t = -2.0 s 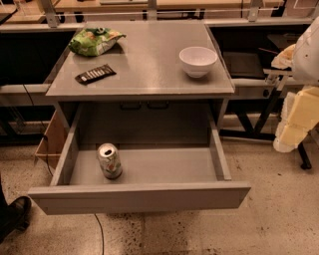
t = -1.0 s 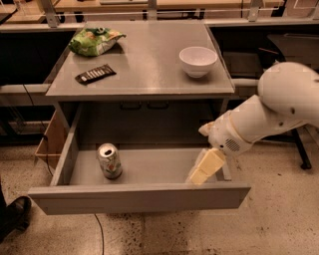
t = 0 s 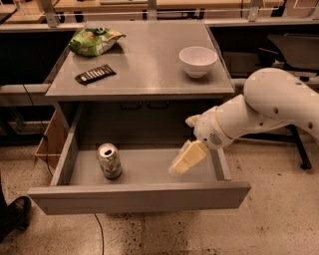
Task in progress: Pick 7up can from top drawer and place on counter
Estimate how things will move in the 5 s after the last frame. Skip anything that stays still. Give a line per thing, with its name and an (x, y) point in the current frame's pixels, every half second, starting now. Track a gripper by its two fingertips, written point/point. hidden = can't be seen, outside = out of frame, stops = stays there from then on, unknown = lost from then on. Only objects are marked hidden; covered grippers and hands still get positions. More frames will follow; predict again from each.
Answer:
7up can: (110, 161) (110, 161) (110, 161) (110, 161) (110, 161) (110, 160) (110, 159) (109, 159) (107, 155) (105, 153) (118, 138)
white gripper with yellow fingers: (172, 172)/(187, 121) (152, 166)/(169, 121) (135, 170)/(155, 127) (117, 173)/(140, 130) (105, 175)/(130, 133) (101, 171)/(122, 138) (100, 174)/(126, 134) (99, 172)/(123, 137) (97, 163)/(110, 143) (96, 160)/(107, 141) (109, 143)/(121, 127)

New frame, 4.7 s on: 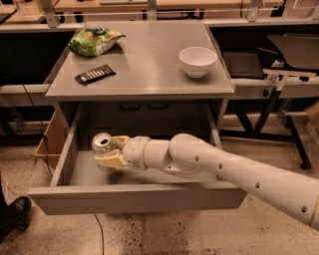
7up can: (104, 152) (124, 130) (137, 103) (143, 79) (140, 65) (139, 56) stops
white gripper with yellow fingers: (95, 159)/(107, 140) (114, 135)/(127, 119) (127, 107)/(141, 92) (133, 82)/(148, 68) (130, 68)/(144, 55) (128, 58)/(143, 47) (131, 57)/(144, 48) (131, 59)/(145, 48) (131, 67)/(150, 50) (132, 78)/(158, 52) (134, 88)/(165, 54)

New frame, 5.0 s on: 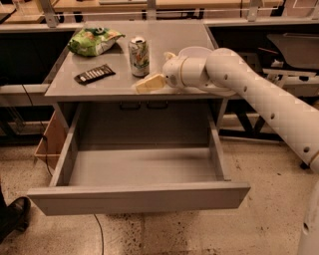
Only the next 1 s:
white gripper with yellow fingers: (134, 88)/(165, 54) (145, 83)/(175, 39) (160, 72)/(188, 18)

